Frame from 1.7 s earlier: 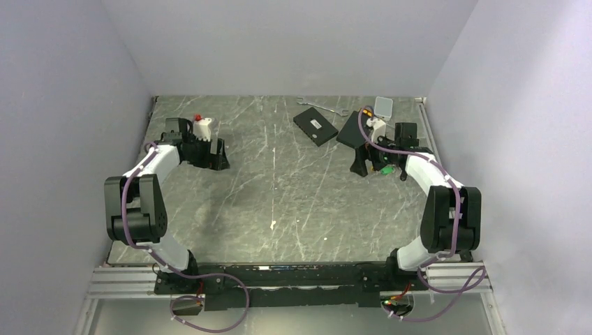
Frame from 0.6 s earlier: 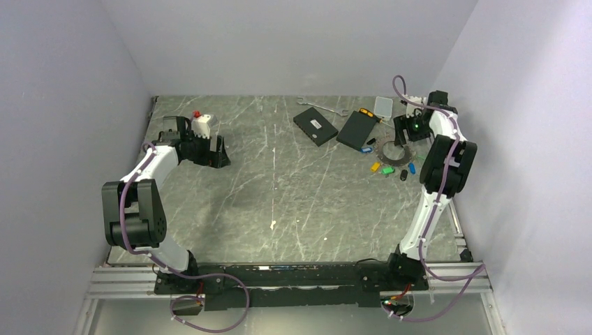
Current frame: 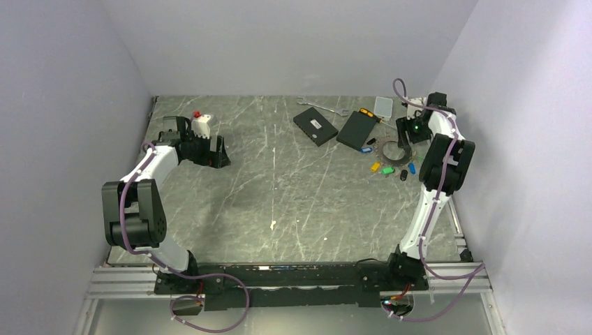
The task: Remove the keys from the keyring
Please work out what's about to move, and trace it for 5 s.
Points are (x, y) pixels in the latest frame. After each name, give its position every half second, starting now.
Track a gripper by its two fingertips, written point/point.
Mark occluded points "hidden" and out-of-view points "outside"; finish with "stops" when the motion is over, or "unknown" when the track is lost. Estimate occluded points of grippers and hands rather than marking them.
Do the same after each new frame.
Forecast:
large metal keyring with tagged keys: (394, 154) (392, 156) (390, 157) (382, 154) (346, 162) (310, 176) (304, 184) (302, 182) (301, 179) (293, 168) (290, 164)
robot's left gripper: (211, 158)/(230, 163) (211, 158)/(230, 163) (211, 158)/(230, 162) (217, 156)/(234, 161) (239, 143)/(249, 147) (275, 162)/(280, 162) (283, 169)/(286, 169) (290, 180)/(291, 179) (286, 176)/(286, 176) (277, 171)/(277, 171) (275, 163)/(275, 163)
robot's right gripper: (399, 146)/(412, 143) (401, 146)/(408, 145) (405, 152)/(410, 150) (394, 147)/(399, 144) (347, 146)/(352, 141) (316, 162)/(319, 156) (309, 169)/(312, 163) (309, 169)/(312, 163) (307, 170)/(316, 153) (320, 151)/(334, 139) (294, 171)/(301, 155)

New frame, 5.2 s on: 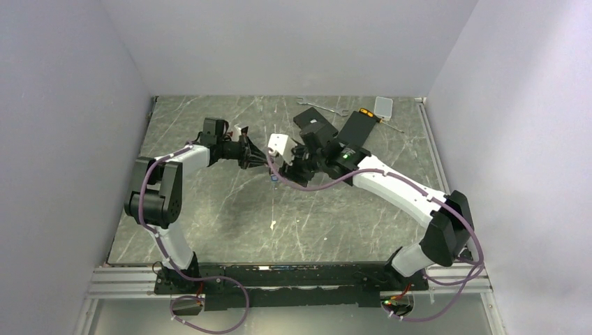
large metal keyring with tagged keys: (290, 165) (290, 167) (292, 173) (294, 178) (295, 180) (295, 181) (297, 180) (288, 175) stops
robot's left gripper: (273, 162)/(273, 162) (274, 162)/(274, 162) (279, 166)/(279, 166) (283, 169)/(283, 169) (284, 169)/(284, 169) (286, 171)/(286, 171) (287, 171)/(287, 171) (266, 157)/(267, 150) (251, 165)/(255, 161) (268, 163)/(273, 168) (281, 171)/(284, 179)
robot's right gripper: (289, 177)/(293, 161) (299, 172)/(301, 155) (301, 186)/(302, 166) (304, 190)/(305, 175) (304, 192)/(304, 179) (306, 194)/(305, 181) (303, 196)/(303, 185) (303, 180)/(303, 180) (301, 181)/(301, 180) (298, 177)/(299, 177) (296, 177)/(296, 177)

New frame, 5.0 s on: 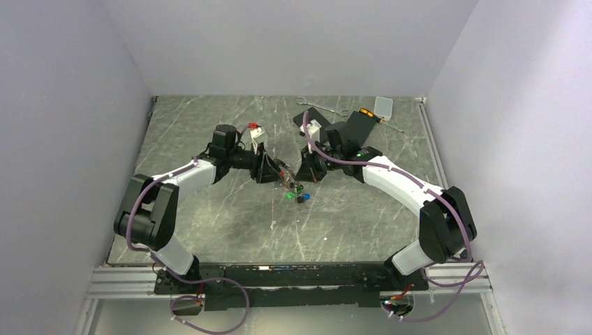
large metal keyring with tagged keys: (290, 178) (290, 178) (290, 177) (290, 175) (290, 178) (287, 182) (280, 187) (272, 193) (273, 197) (276, 204) (280, 198)
robot's left gripper: (281, 171)/(284, 179) (289, 171)/(291, 181) (294, 178)/(295, 185) (294, 180)/(294, 181) (290, 173)/(290, 173) (281, 174)/(281, 174) (275, 174)/(275, 174) (267, 167)/(267, 167) (271, 175)/(271, 175) (275, 177)/(275, 177) (280, 172)/(280, 172)
robot's right gripper: (296, 177)/(296, 177) (296, 177)/(296, 176) (296, 176)/(296, 176) (297, 173)/(297, 173) (297, 174)/(298, 174) (296, 176)/(297, 175) (304, 171)/(309, 165) (303, 170)/(305, 163) (300, 164)/(302, 157) (292, 170)/(292, 161) (287, 181)/(286, 172)

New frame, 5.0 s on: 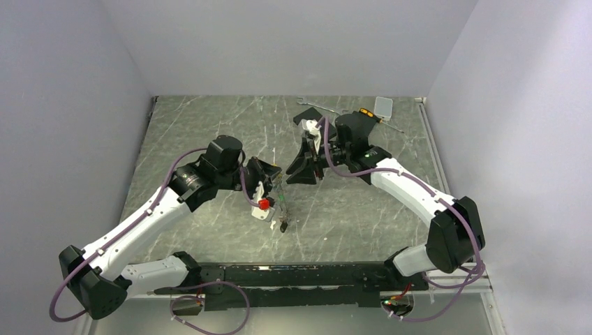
robot's right gripper: (287, 180)/(286, 172) (284, 179)/(283, 170) (282, 182)/(280, 173) (282, 188)/(280, 180) (287, 186)/(284, 177) (285, 182)/(282, 174) (284, 186)/(280, 176) (283, 186)/(279, 176) (283, 189)/(278, 179) (282, 190)/(279, 184) (284, 192)/(280, 186)

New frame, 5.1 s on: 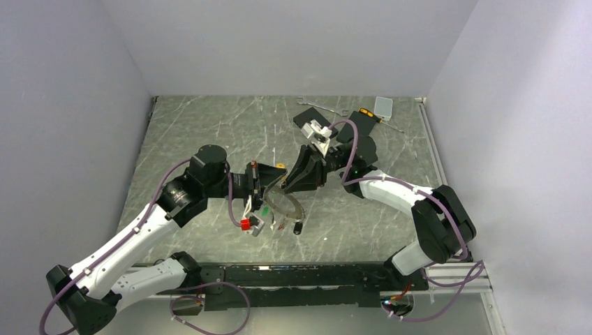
large metal keyring with tagged keys: (283, 205) (284, 198) (284, 198) (286, 193) (281, 193) (282, 194) (290, 191) (283, 197) (280, 203) (280, 210) (279, 216)
robot's left gripper: (286, 173)/(286, 173) (281, 173)/(281, 173) (278, 173)/(278, 173) (278, 166)/(278, 166) (281, 165)/(281, 165) (280, 165)/(280, 165) (279, 165)/(279, 165) (276, 170)/(276, 170) (275, 180)/(275, 180) (279, 187)/(279, 187) (281, 197)/(281, 197)
robot's right gripper: (283, 191)/(281, 187) (283, 182)/(283, 182) (281, 177)/(281, 177) (282, 169)/(282, 169) (283, 168)/(283, 168) (282, 168)/(282, 168) (282, 170)/(282, 170) (281, 173)/(281, 173) (284, 179)/(283, 173) (283, 188)/(279, 178) (283, 208)/(276, 198)

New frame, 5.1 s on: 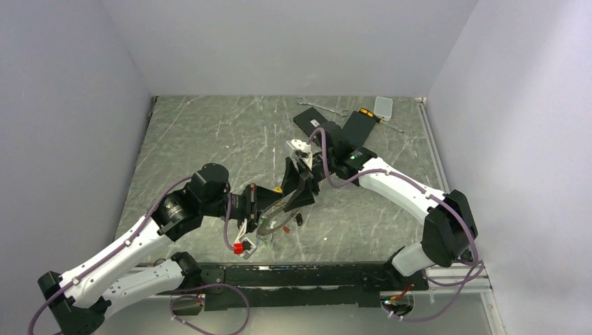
large metal keyring with tagged keys: (278, 217) (279, 221) (279, 224) (278, 228) (285, 228) (284, 228) (286, 228) (285, 229) (282, 228) (282, 222) (280, 218)
robot's left gripper: (282, 197)/(282, 197) (283, 199)/(283, 199) (282, 203)/(282, 203) (284, 206)/(284, 206) (286, 205)/(286, 205) (286, 203)/(286, 203) (287, 202)/(287, 202) (288, 201)/(288, 201) (284, 193)/(284, 193) (274, 191)/(274, 191) (275, 185)/(275, 185)
robot's right gripper: (283, 210)/(276, 199) (285, 214)/(277, 204) (283, 204)/(277, 195) (283, 204)/(277, 194) (288, 209)/(278, 198) (293, 215)/(283, 204) (289, 215)/(281, 206) (284, 214)/(281, 211) (284, 209)/(283, 209) (288, 190)/(288, 190) (287, 178)/(286, 177)

